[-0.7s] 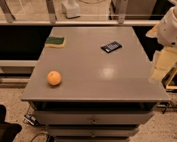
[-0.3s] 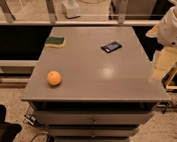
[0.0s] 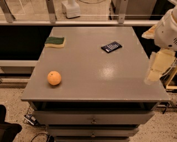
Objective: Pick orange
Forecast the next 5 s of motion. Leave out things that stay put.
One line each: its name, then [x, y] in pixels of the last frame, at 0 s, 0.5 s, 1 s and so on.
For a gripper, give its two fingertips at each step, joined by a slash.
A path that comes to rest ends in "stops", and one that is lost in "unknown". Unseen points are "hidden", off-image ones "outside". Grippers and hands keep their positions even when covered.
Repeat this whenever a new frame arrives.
robot gripper: [143, 36]/[147, 82] [123, 46]/[125, 89] [109, 51]/[108, 92] [98, 54]/[96, 93] [93, 56]/[88, 94] [88, 54]/[83, 90] [83, 53]/[76, 87] [77, 54]/[70, 86] [72, 55]/[65, 87] [67, 56]/[61, 89] [62, 56]/[56, 91]

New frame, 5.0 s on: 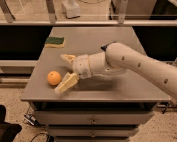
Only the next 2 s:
robot gripper: [62, 56]/[56, 91] [54, 64]/[50, 86] [50, 69]/[48, 83] [49, 70]/[47, 82] [48, 70]/[46, 82]

